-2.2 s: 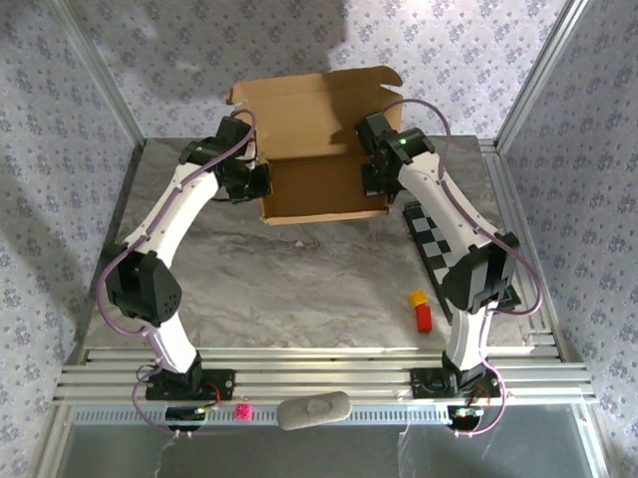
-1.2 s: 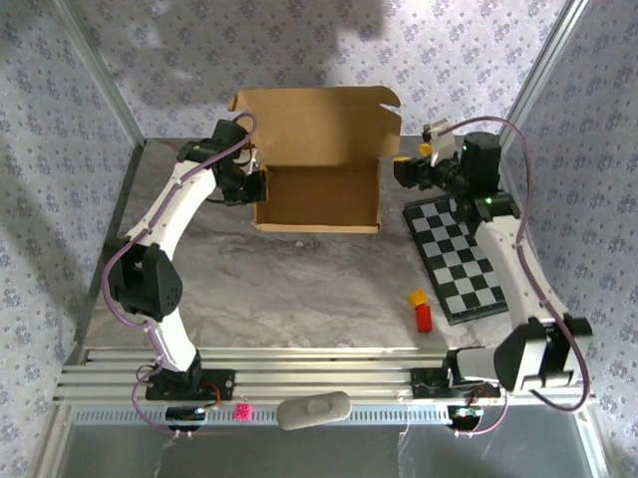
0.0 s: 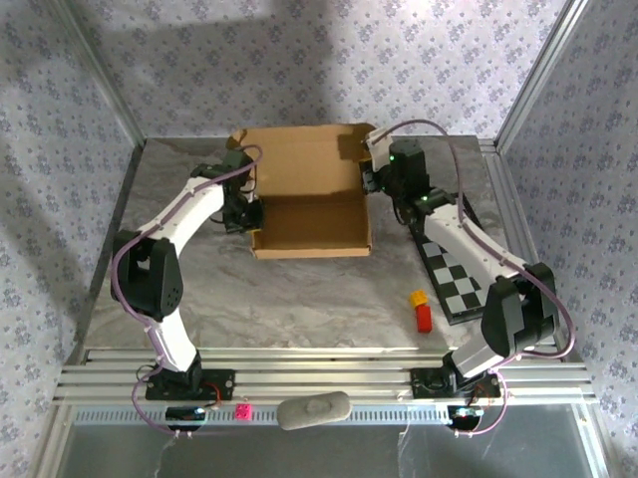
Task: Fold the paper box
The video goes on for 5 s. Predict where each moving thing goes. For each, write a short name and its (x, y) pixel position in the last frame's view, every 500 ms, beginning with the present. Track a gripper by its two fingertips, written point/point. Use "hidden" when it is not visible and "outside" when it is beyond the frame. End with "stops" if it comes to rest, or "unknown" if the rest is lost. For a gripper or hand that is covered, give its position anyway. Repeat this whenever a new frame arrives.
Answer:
brown cardboard box: (307, 190) (307, 211) (304, 215) (304, 221) (302, 219) (301, 217) (301, 217) (302, 224) (302, 231) (302, 235) (301, 237)
robot's left gripper: (258, 230)/(259, 229) (259, 246)/(262, 244) (252, 241)/(270, 234) (228, 220)/(250, 214) (226, 196)/(247, 197) (246, 191)/(251, 191) (249, 192)/(249, 192) (248, 204)/(248, 204) (250, 220)/(250, 220) (246, 231)/(246, 231) (247, 232)/(247, 232)
robot's right gripper: (363, 161)/(364, 161) (359, 185)/(359, 185) (359, 192)/(359, 192) (356, 192)/(356, 192) (355, 193)/(355, 193) (350, 190)/(350, 190) (353, 190)/(353, 190) (350, 194)/(351, 194) (352, 207)/(355, 208) (347, 218)/(360, 221) (357, 227)/(374, 230)

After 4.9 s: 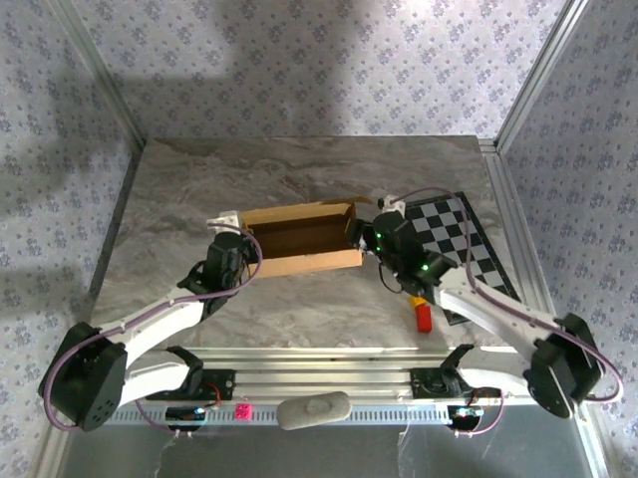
robot's left gripper: (247, 232)/(247, 232) (248, 232)/(248, 232) (249, 233)/(249, 233) (246, 235)/(252, 234) (223, 263)/(248, 255) (238, 250)/(254, 237) (254, 264)/(268, 251) (247, 255)/(266, 247) (246, 258)/(260, 252) (245, 218)/(264, 212) (258, 210)/(272, 209)
robot's right gripper: (353, 223)/(370, 226) (362, 195)/(373, 211) (322, 192)/(326, 212) (318, 209)/(318, 209) (331, 232)/(331, 232) (338, 249)/(338, 249) (336, 250)/(343, 261) (359, 223)/(378, 230) (363, 228)/(377, 235) (344, 245)/(355, 259) (336, 243)/(345, 256)

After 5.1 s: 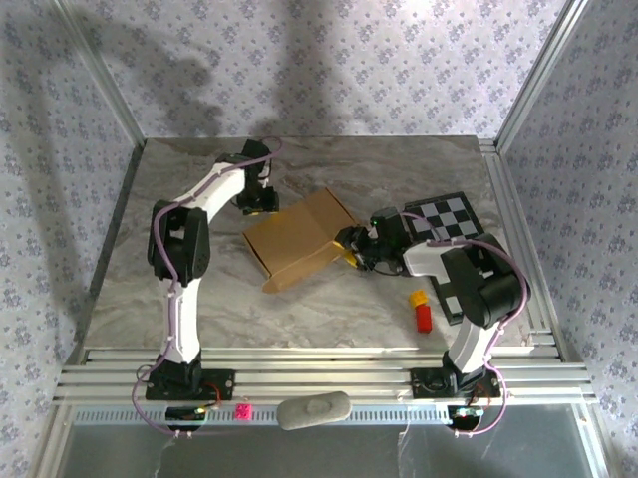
brown cardboard box: (303, 239) (301, 242) (301, 242) (301, 242) (301, 242) (302, 241) (307, 223) (313, 226) (320, 231) (325, 237) (325, 235)
robot's left gripper: (258, 213)/(272, 211) (254, 221)/(273, 218) (245, 255)/(254, 250) (260, 268)/(265, 263) (261, 271)/(264, 267) (265, 271)/(265, 271) (265, 256)/(265, 256) (274, 255)/(274, 255) (272, 262)/(272, 262) stops
robot's right gripper: (335, 241)/(345, 255) (335, 239)/(339, 245) (336, 237)/(340, 243) (335, 237)/(340, 242) (335, 237)/(340, 242) (335, 236)/(340, 243) (363, 186)/(384, 200) (405, 179)/(424, 207) (379, 163)/(391, 196) (361, 188)/(377, 217) (356, 201)/(368, 224)

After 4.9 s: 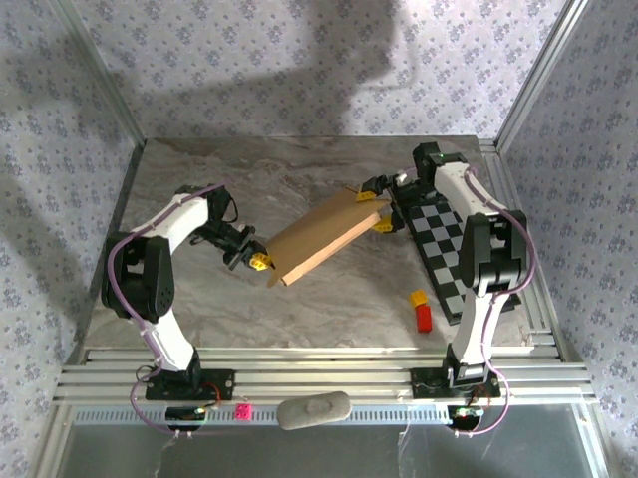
robot's left gripper: (269, 265)/(269, 265) (266, 263)/(267, 261) (243, 237)/(255, 223) (288, 183)/(308, 200) (316, 207)/(324, 235) (327, 221)/(332, 248) (326, 228)/(327, 230) (326, 218)/(326, 219) (322, 207)/(322, 208) (313, 204)/(313, 205) (314, 207)/(314, 208)
robot's right gripper: (357, 201)/(370, 225) (356, 201)/(364, 218) (360, 201)/(367, 218) (367, 206)/(373, 224) (372, 227)/(378, 245) (371, 229)/(376, 247) (369, 227)/(373, 244) (368, 222)/(372, 238) (371, 205)/(376, 233) (392, 166)/(404, 182) (385, 200)/(396, 191)

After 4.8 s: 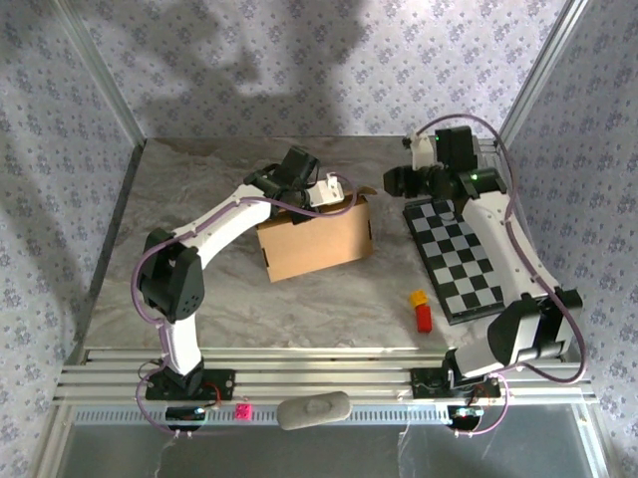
robot's right gripper: (385, 181)/(397, 179) (380, 198)/(386, 190) (374, 203)/(380, 193) (371, 199)/(375, 193) (369, 195)/(369, 195) (369, 195)/(369, 195) (371, 190)/(371, 189) (373, 184)/(374, 184) (373, 187)/(373, 187) (371, 187)/(372, 187) (370, 192)/(371, 192)

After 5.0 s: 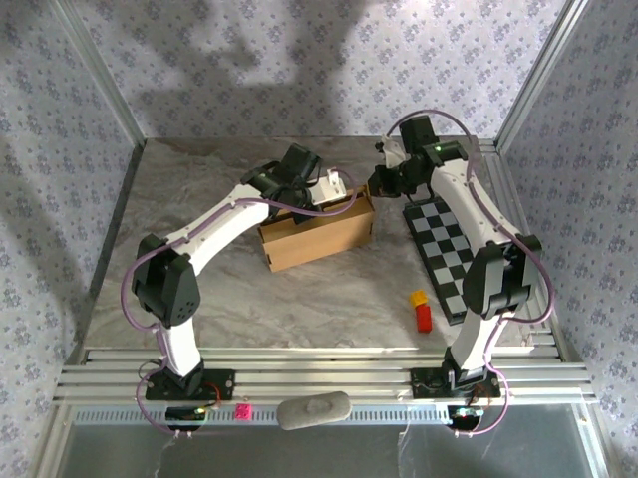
robot's left gripper: (315, 203)/(315, 204) (314, 199)/(315, 201) (307, 187)/(318, 205) (309, 193)/(323, 211) (281, 180)/(295, 176) (237, 216)/(254, 215) (237, 223)/(250, 224) (243, 221)/(253, 222) (248, 223)/(262, 223) (248, 223)/(259, 223) (253, 223)/(253, 223)

